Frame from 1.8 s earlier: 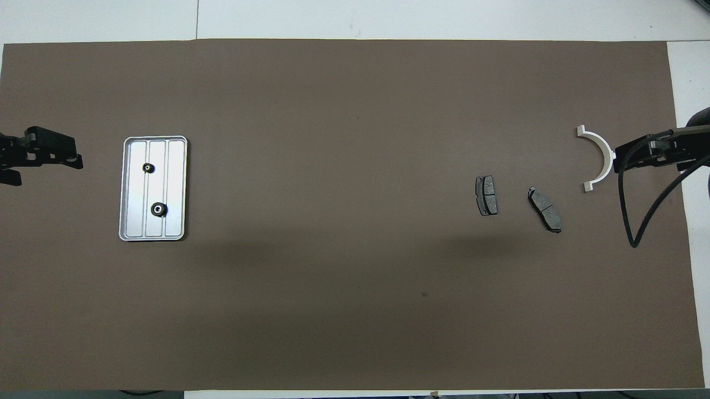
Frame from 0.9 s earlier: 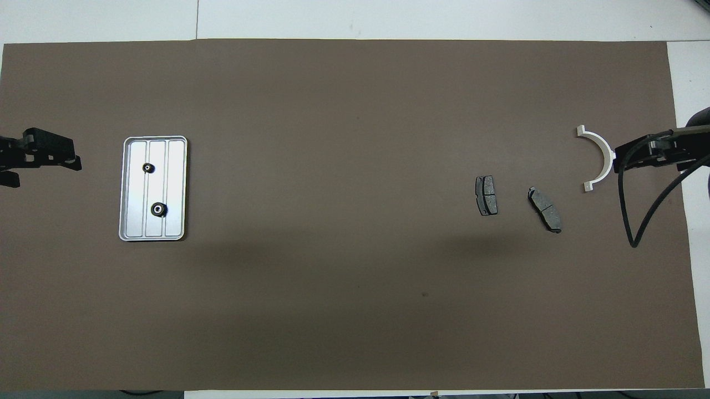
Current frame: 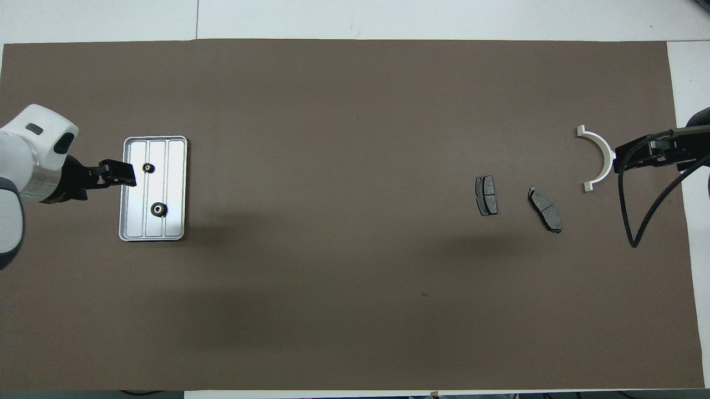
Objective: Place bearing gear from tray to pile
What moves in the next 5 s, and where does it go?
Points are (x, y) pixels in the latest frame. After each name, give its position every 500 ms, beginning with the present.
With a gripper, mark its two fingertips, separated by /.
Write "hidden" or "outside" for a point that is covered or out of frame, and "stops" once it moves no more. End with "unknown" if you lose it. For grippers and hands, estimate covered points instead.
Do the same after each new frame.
larger black bearing gear: (159, 208) (159, 208) (159, 208) (159, 208) (159, 208) (159, 208) (159, 208) (165, 183) (249, 171) hidden hidden
robot's left gripper: (129, 179)/(82, 192) (157, 192)/(116, 203) (164, 191)/(125, 203) (171, 199)/(137, 209) (171, 202)/(141, 211) (170, 204)/(146, 211) (166, 205)/(152, 209) (164, 178)/(150, 184) (251, 162)/(238, 171) (339, 172)/(326, 180) (339, 180)/(327, 188)

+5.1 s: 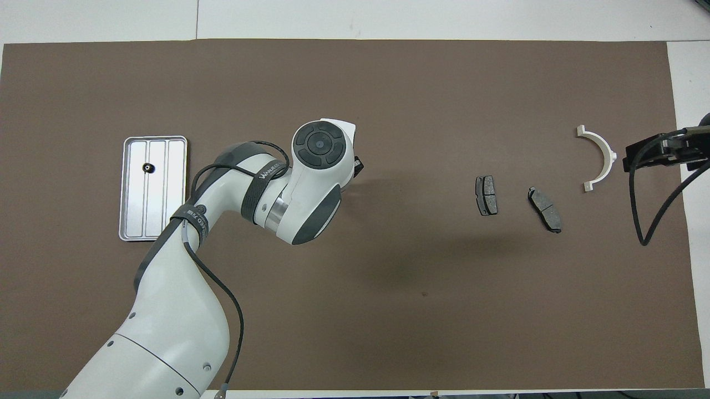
robot's left gripper: (339, 181)/(327, 189) (341, 188)/(329, 195) (343, 185)/(326, 196) (265, 136)/(232, 161) (186, 136)/(144, 156) (146, 142)/(111, 152) (134, 149)/(113, 154) (143, 156)/(127, 159) (148, 157)/(128, 162) (148, 157)/(129, 162) (151, 161)/(136, 165)
robot's right gripper: (689, 163)/(629, 165) (686, 164)/(626, 165) (685, 164)/(626, 165) (687, 164)/(627, 165) (687, 159)/(627, 160) (621, 141)/(570, 145) (515, 146)/(469, 150) (420, 180)/(377, 178) (384, 194)/(344, 188) (352, 183)/(311, 178) (348, 178)/(308, 175)

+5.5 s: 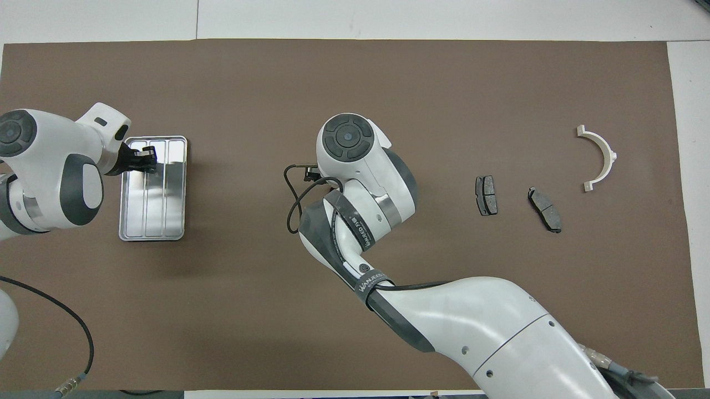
smaller black bearing gear: (148, 167) (149, 166) (156, 156) (167, 155) (170, 155) (171, 155) (177, 154) (187, 151) hidden hidden hidden
robot's left gripper: (150, 162)/(139, 165) (149, 161)/(139, 163) (155, 153)/(145, 157) (166, 153)/(157, 158) (168, 152)/(159, 157) (170, 152)/(161, 157) (176, 150)/(167, 155) (184, 148)/(175, 153) (202, 147)/(192, 153) (268, 153)/(258, 159) (357, 179)/(349, 184)
robot's right gripper: (361, 183)/(322, 180) (360, 192)/(322, 189) (355, 195)/(318, 192) (354, 197)/(321, 194) (345, 196)/(331, 195) (350, 195)/(336, 194) (398, 168)/(384, 170) (478, 142)/(464, 146) (538, 145)/(524, 150) (570, 157)/(557, 160) (566, 158)/(552, 162)

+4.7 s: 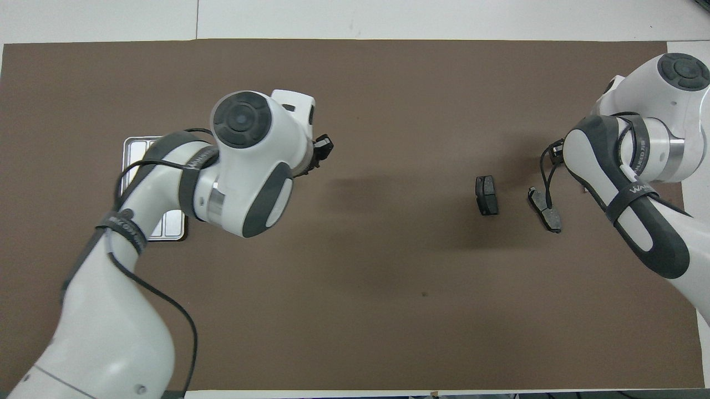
robot's left gripper: (318, 163)/(309, 169) (359, 180)/(350, 185) (360, 177)/(352, 182) (361, 179)/(353, 184) (361, 166)/(333, 184) (250, 104)/(215, 134) (125, 117)/(77, 144) (50, 155)/outside (62, 182)/(1, 203) (66, 180)/(7, 201) (71, 174)/(14, 195)
robot's right gripper: (569, 156)/(555, 160) (564, 160)/(551, 163) (569, 159)/(547, 164) (583, 153)/(546, 164) (585, 150)/(542, 159) (542, 152)/(497, 157) (468, 165)/(424, 165) (396, 185)/(356, 188) (374, 186)/(337, 188) (381, 178)/(345, 181) (386, 178)/(350, 181)

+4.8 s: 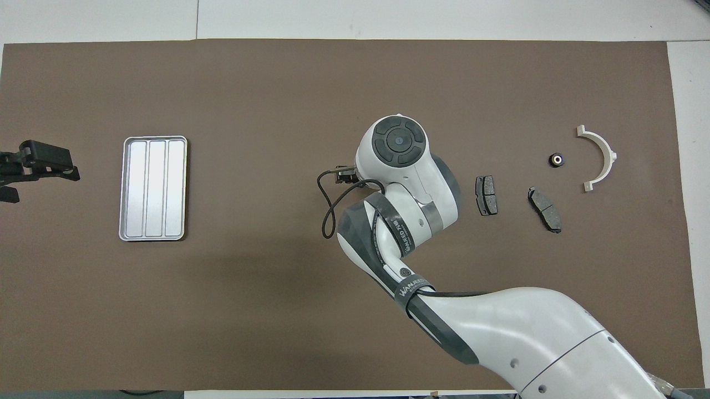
robot's right gripper: (386, 177)/(351, 179) (381, 178)/(346, 181) (378, 175)/(343, 178) (374, 177)/(341, 180) (369, 180)/(342, 183) (369, 180)/(347, 183) (363, 180)/(353, 181) (389, 170)/(380, 172) (457, 144)/(448, 147) (500, 148)/(490, 150) (528, 159)/(519, 161)

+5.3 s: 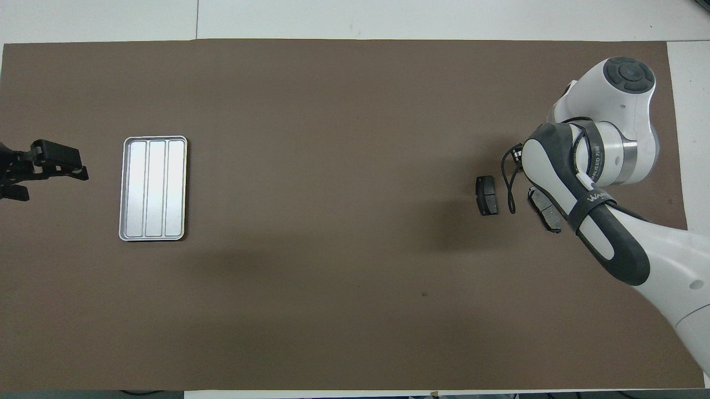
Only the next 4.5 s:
robot's left gripper: (80, 173)/(23, 193) (80, 173)/(23, 193) (80, 173)/(23, 193) (80, 173)/(23, 193) (246, 212)/(188, 207) (306, 254)/(249, 237) (244, 215)/(185, 210) (203, 198)/(145, 199) (208, 195)/(149, 195) (148, 177)/(89, 176)
robot's right gripper: (530, 163)/(521, 165) (528, 167)/(519, 170) (542, 164)/(512, 171) (567, 155)/(528, 163) (612, 141)/(567, 151) (655, 137)/(604, 148) (660, 137)/(608, 148) (639, 135)/(588, 148) (628, 134)/(574, 148) (670, 153)/(611, 165)

